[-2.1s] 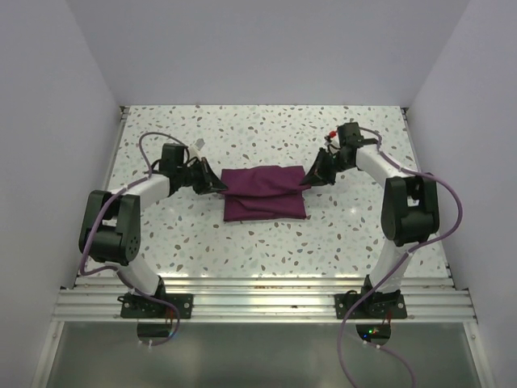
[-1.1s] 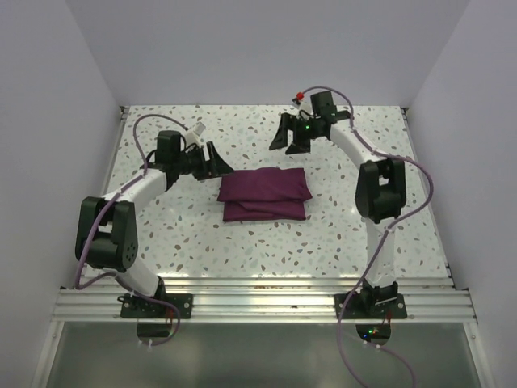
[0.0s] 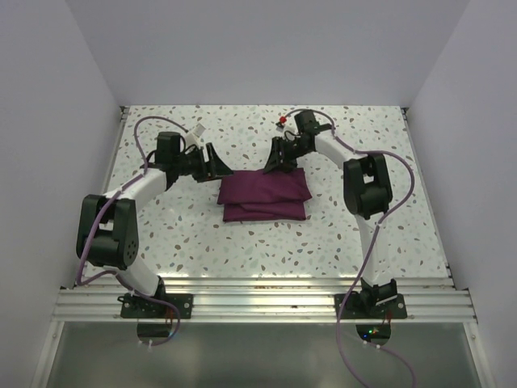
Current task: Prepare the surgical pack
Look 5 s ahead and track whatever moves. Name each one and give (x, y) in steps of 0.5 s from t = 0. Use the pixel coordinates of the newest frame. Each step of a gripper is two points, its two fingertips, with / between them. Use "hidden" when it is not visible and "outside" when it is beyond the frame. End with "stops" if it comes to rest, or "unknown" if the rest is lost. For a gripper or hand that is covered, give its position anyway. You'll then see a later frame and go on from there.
robot's left gripper: (222, 176)/(233, 173) (220, 176)/(231, 172) (212, 183)/(215, 182) (223, 206)/(225, 205) (214, 234)/(223, 230) (211, 212)/(234, 213) (238, 209)/(256, 227) (240, 211)/(253, 226) (248, 209)/(254, 216) (252, 211)/(252, 211) (257, 207)/(257, 207)
robot's right gripper: (263, 173)/(269, 175) (265, 191)/(273, 193) (318, 167)/(323, 170) (306, 183)/(308, 184) (278, 166)/(284, 168) (325, 174)/(347, 187) (323, 211)/(346, 226) (322, 218)/(343, 233) (301, 222)/(323, 235) (294, 212)/(312, 227) (282, 213)/(282, 213)

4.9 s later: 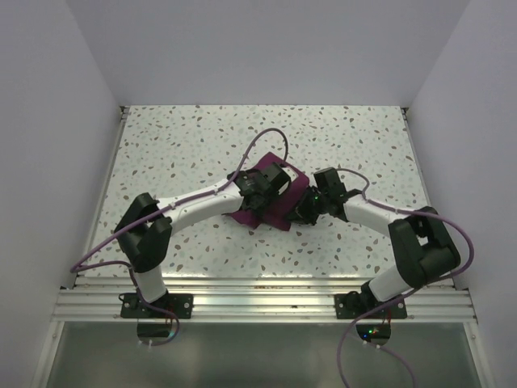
robot's left gripper: (257, 205)/(257, 205) (259, 208)/(259, 208) (260, 204)/(260, 204) (264, 206)/(264, 206) stops
robot's right gripper: (284, 217)/(285, 219) (266, 203)/(266, 203) (269, 197)/(269, 197) (274, 201)/(274, 201) (262, 204)/(262, 204) (290, 199)/(290, 199) (281, 195)/(281, 195) (274, 189)/(274, 189) (296, 184)/(296, 184) (284, 187)/(284, 187) (275, 182)/(275, 182)

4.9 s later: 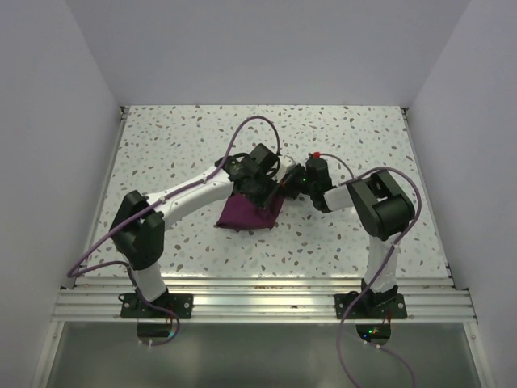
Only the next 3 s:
folded purple cloth: (254, 196) (254, 196) (256, 199) (256, 199) (257, 199) (258, 196) (262, 179)
robot's left gripper: (266, 206)/(266, 206) (266, 208)/(266, 208) (259, 218)/(273, 229) (278, 220)/(278, 220) (269, 225)/(273, 227) (270, 234)/(273, 235) (236, 200)/(243, 200)
robot's right gripper: (270, 184)/(270, 184) (289, 182)/(289, 182) (290, 162)/(290, 162) (285, 182)/(285, 182) (291, 176)/(291, 176) (291, 189)/(291, 189) (288, 199)/(288, 199)

